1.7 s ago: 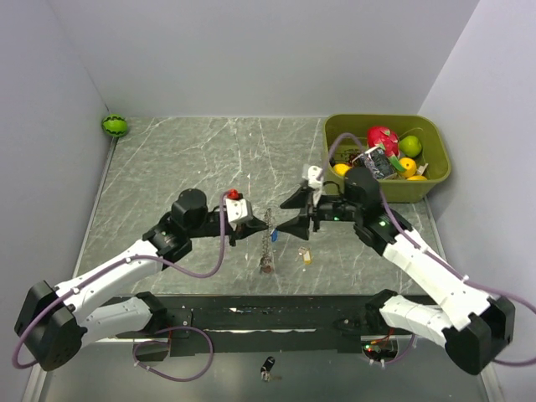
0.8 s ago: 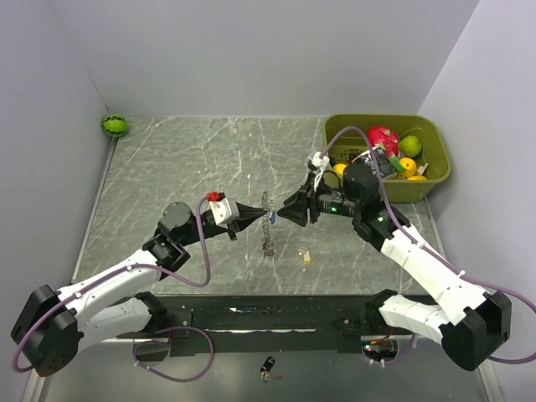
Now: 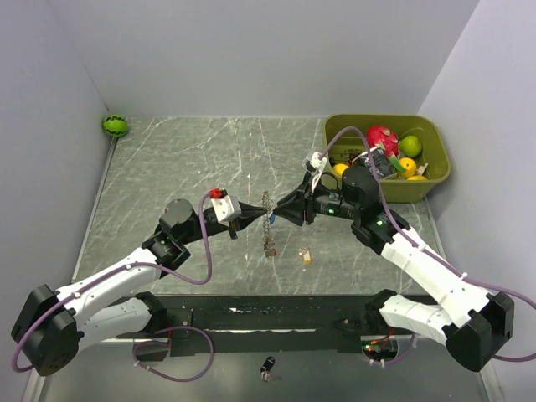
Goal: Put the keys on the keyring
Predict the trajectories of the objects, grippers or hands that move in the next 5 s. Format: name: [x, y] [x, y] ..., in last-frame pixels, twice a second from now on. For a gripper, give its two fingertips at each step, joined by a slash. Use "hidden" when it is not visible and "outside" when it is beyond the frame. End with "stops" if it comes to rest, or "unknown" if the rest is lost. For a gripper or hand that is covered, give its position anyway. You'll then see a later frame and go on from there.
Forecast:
large metal keyring with small rings: [267, 221] [267, 221] [266, 220] [266, 221] [268, 226] [267, 230] stops
key with blue tag: [272, 218] [273, 217] [274, 217] [273, 222] [272, 227] stops
robot's left gripper: [266, 210]/[266, 210] [267, 210]/[267, 210] [267, 208]/[267, 208] [266, 211]/[266, 211] [268, 214]/[268, 214] [266, 217]/[266, 217] [265, 220]/[265, 220] stops
robot's right gripper: [273, 210]/[277, 203] [274, 206]/[274, 206] [273, 206]/[273, 206] [270, 209]/[270, 209] [273, 222]/[279, 207] [284, 208]/[291, 195] [277, 212]/[282, 202] [272, 209]/[274, 206] [270, 208]/[271, 207] [271, 212]/[271, 210] [270, 213]/[270, 212]

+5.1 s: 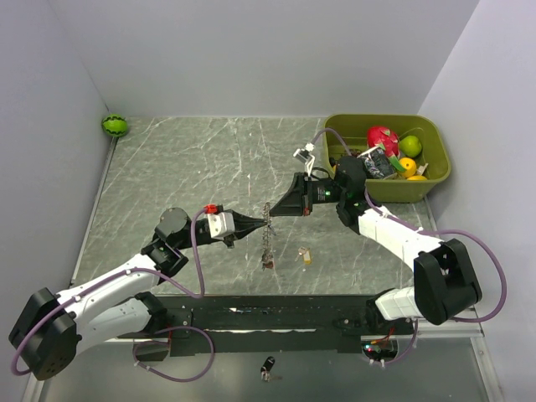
large metal keyring with small rings: [267, 233] [266, 234] [271, 219] [268, 225] [275, 221] [277, 215] [272, 216] [271, 216] [276, 213] [273, 215] [270, 219]
key with blue tag: [271, 229] [271, 231] [271, 229] [269, 228] [275, 226] [282, 223] [274, 223] stops
robot's left gripper: [267, 222]/[267, 222] [266, 222]/[266, 222] [261, 207]/[267, 230] [265, 185]/[270, 206] [266, 196]/[266, 210] [269, 199]/[268, 207] [270, 198]/[269, 204] [273, 198]/[273, 202] [273, 199]/[273, 199] [272, 201]/[272, 201] [271, 210]/[271, 210]
robot's right gripper: [269, 213]/[269, 213] [270, 211]/[270, 211] [272, 208]/[272, 208] [276, 205]/[276, 205] [278, 199]/[278, 199] [278, 196]/[278, 196] [277, 197]/[277, 197] [276, 197]/[276, 197] [276, 197]/[276, 197] [277, 202]/[277, 189] [279, 206]/[283, 183]

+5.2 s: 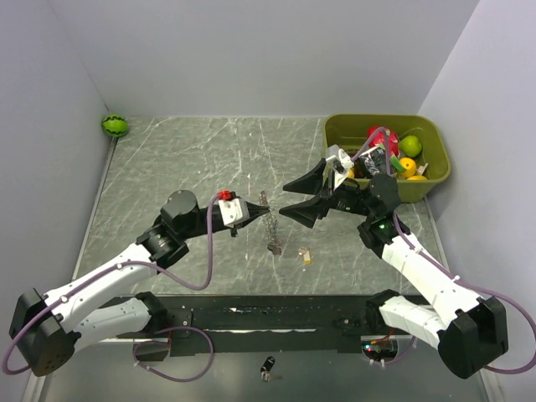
large metal keyring with small rings: [269, 220] [263, 228] [264, 229] [255, 224] [262, 232] [260, 231] [261, 232] [262, 233] [261, 232] stops
key with blue tag: [275, 228] [268, 235] [268, 236] [261, 231] [265, 239] [264, 240] stops
robot's left gripper: [269, 209]/[269, 209] [262, 217]/[262, 217] [265, 217]/[265, 217] [256, 214]/[256, 214] [258, 219]/[258, 219] stops
robot's right gripper: [279, 208]/[283, 186] [279, 211]/[284, 186] [280, 211]/[288, 190] [295, 206]/[312, 203] [300, 226]/[320, 225] [303, 237]/[319, 239] [305, 244]/[317, 246] [304, 244]/[313, 246] [304, 245]/[312, 246] stops

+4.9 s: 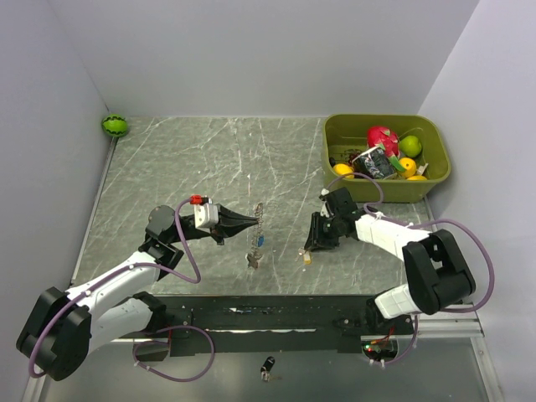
key with yellow tag: [306, 255] [306, 254] [306, 252] [306, 252] [306, 252] [304, 248] [293, 239] [290, 232] [293, 225] [291, 224] [282, 229]
robot's right gripper: [305, 249]/[311, 250] [298, 243]/[303, 244] [291, 239]/[295, 239] [302, 242]/[309, 242] [299, 249]/[306, 249] [302, 247]/[302, 247] [294, 239]/[294, 239] [292, 227]/[292, 227] [297, 218]/[297, 218] [294, 217]/[294, 217] [283, 225]/[283, 225]

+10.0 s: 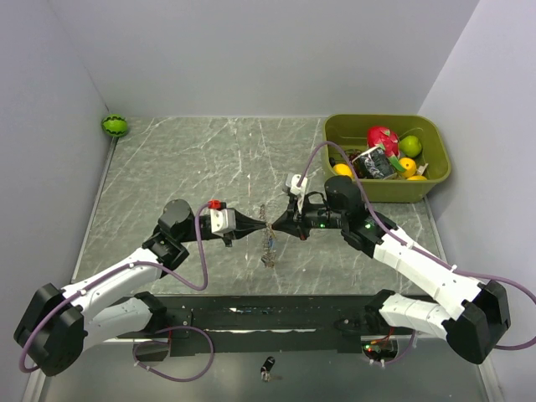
large metal keyring with small rings: [266, 234] [268, 238] [269, 240] [268, 240] [268, 242] [271, 243] [273, 246] [274, 250] [276, 252] [277, 249] [278, 246]
key with blue tag: [271, 243] [269, 247] [268, 249] [268, 249] [269, 250] [273, 251] [274, 254] stops
key with yellow tag: [271, 231] [273, 239] [273, 241] [274, 243] [273, 244] [277, 246] [278, 247] stops
robot's left gripper: [266, 225]/[266, 225] [267, 225]/[267, 225] [268, 228]/[268, 228] [268, 228]/[268, 228] [267, 228]/[267, 228] [270, 215]/[269, 233] [275, 226]/[272, 244] [281, 236]/[280, 244] [281, 237]/[281, 240] [279, 229]/[279, 239] [280, 237]/[280, 237]
robot's right gripper: [272, 226]/[272, 226] [276, 236]/[283, 209] [272, 239]/[273, 225] [270, 231]/[270, 227] [269, 229]/[269, 229] [275, 232]/[275, 232] [279, 239]/[279, 239] stops

